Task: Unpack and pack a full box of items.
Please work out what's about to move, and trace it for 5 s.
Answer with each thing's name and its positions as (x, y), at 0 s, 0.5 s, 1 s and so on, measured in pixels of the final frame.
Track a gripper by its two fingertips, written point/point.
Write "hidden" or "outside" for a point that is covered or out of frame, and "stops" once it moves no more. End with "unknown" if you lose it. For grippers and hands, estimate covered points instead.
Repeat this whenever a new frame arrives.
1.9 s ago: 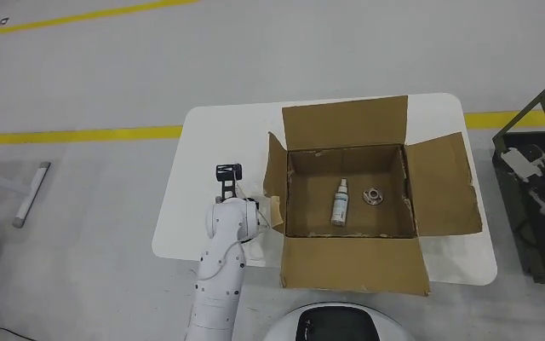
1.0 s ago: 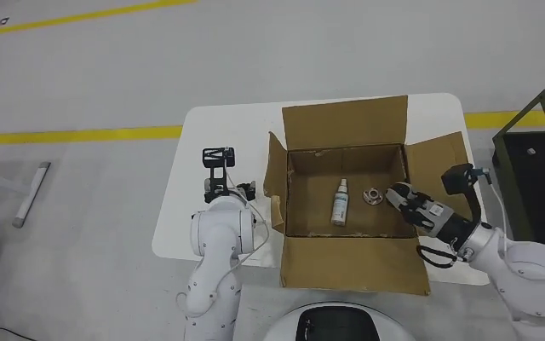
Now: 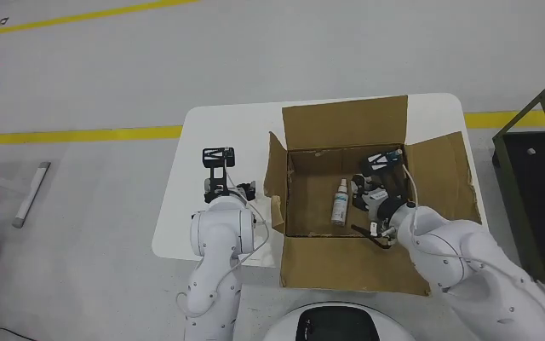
small white spray bottle: (341, 204) (341, 204) (341, 204) hidden hidden hidden hidden hidden (351, 176) (363, 180) (444, 151)
robot's right gripper: (349, 183)/(350, 183) (352, 182)/(353, 182) (344, 190)/(345, 190) (344, 191)/(344, 191) (335, 196)/(344, 196) (330, 194)/(351, 196) (325, 199)/(347, 200) (329, 200)/(340, 200) (341, 172)/(352, 174) (359, 175)/(369, 176) (414, 135)/(419, 139)

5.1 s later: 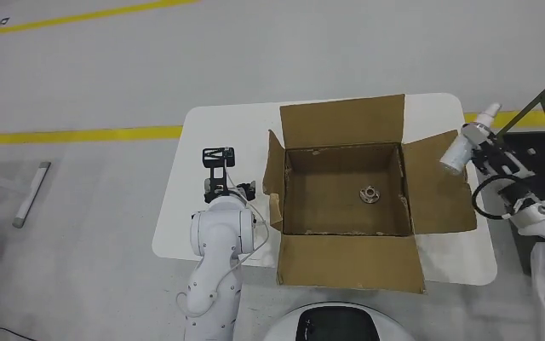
small white spray bottle: (469, 141) (521, 209) (461, 232) (451, 234) stops
robot's right gripper: (463, 126)/(465, 132) (512, 198)/(524, 202) (447, 218)/(460, 218) (438, 222)/(464, 222) (486, 187)/(520, 195) (470, 132)/(471, 132) (372, 175)/(372, 175) (364, 178)/(364, 178) (360, 181)/(361, 181) (356, 184)/(370, 178) (353, 193)/(376, 183)

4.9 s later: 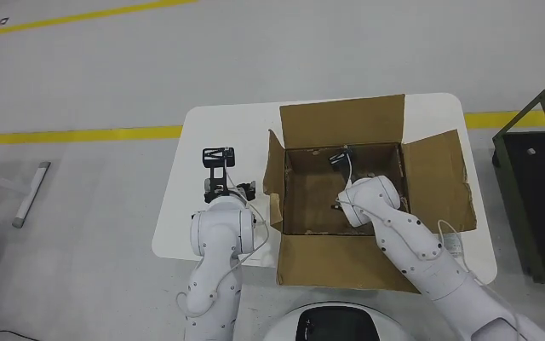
round metal flange: hidden hidden hidden hidden hidden hidden hidden hidden (359, 177) (393, 156) (464, 157)
robot's right gripper: (353, 191)/(376, 181) (356, 192)/(379, 184) (358, 193)/(377, 186) (358, 189)/(364, 186) (340, 197)/(345, 194) (336, 203)/(350, 194) (337, 205)/(350, 196) (339, 195)/(345, 192) (359, 173)/(363, 172) (361, 175)/(364, 175) (501, 128)/(501, 129)

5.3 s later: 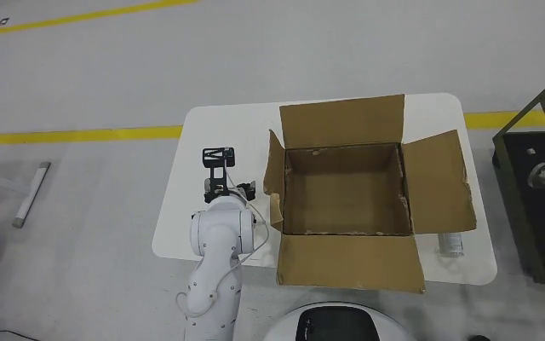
small white spray bottle: (450, 234) (450, 234) (450, 234) (445, 233) (438, 233) (430, 233) stops
round metal flange: (540, 177) (490, 218) (473, 231) stops
robot's left gripper: (204, 187)/(257, 184) (204, 187)/(257, 184) (204, 187)/(257, 184) (204, 187)/(257, 184) (204, 187)/(257, 184) (204, 187)/(257, 184) (204, 187)/(257, 184) (203, 189)/(256, 186) (195, 207)/(245, 203) (204, 213)/(251, 209) (208, 220)/(253, 213)
robot's right gripper: outside (479, 216)/(487, 216) (472, 229)/(480, 229) (457, 227)/(482, 227) (480, 191)/(514, 192) (518, 161)/(519, 161) (520, 159)/(521, 159) (524, 140)/(525, 140) stops

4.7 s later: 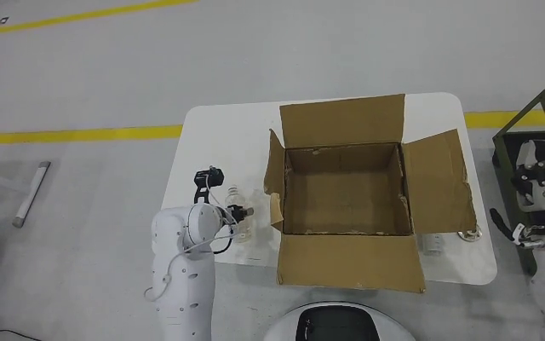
clear plastic water bottle: (238, 217) (238, 217) (238, 215) (238, 214) (232, 202) (225, 162) (253, 136) (268, 140) (276, 163) (284, 186) (290, 192)
open cardboard box: (346, 191) (346, 191) (346, 191) (346, 191) (346, 191) (346, 191) (345, 191) (339, 192) (329, 195) (320, 197) (319, 197)
robot's left gripper: (208, 216)/(254, 212) (212, 222)/(254, 214) (217, 226)/(252, 220) (219, 227)/(255, 221) (223, 216)/(243, 212) (218, 173)/(238, 167) (254, 154)/(274, 151) (269, 154)/(290, 154) (283, 184)/(304, 183) (277, 198)/(298, 196) (279, 203)/(300, 200)
robot's right gripper: (525, 140)/(525, 140) (525, 140)/(525, 140) (525, 140)/(525, 140) (525, 140)/(525, 140) (515, 142)/(516, 142) (483, 151)/(507, 152) (461, 164)/(476, 166) (448, 175)/(448, 175) (430, 184)/(430, 184) stops

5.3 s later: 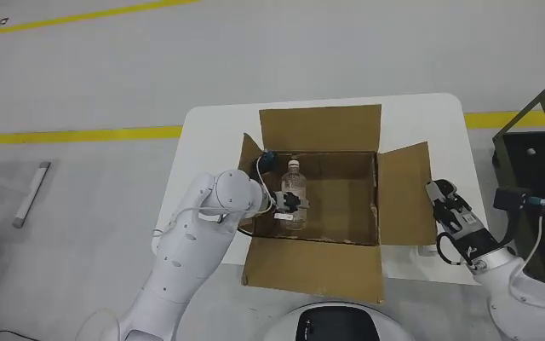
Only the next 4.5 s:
clear plastic water bottle: (294, 195) (290, 197) (290, 203) (290, 207) (296, 207) (307, 205) (321, 203) stops
robot's left gripper: (285, 208)/(306, 205) (282, 208)/(303, 205) (280, 213)/(303, 209) (268, 204)/(313, 196) (252, 181)/(296, 168) (231, 184)/(270, 164) (227, 171)/(264, 148) (221, 170)/(258, 147) stops
robot's right gripper: (426, 182)/(426, 182) (426, 182)/(426, 182) (426, 180)/(426, 180) (427, 178)/(428, 178) (441, 175)/(441, 175) (437, 181)/(437, 181) (454, 186)/(511, 177) (453, 205)/(527, 187) (422, 220)/(483, 206) (415, 217)/(474, 202)

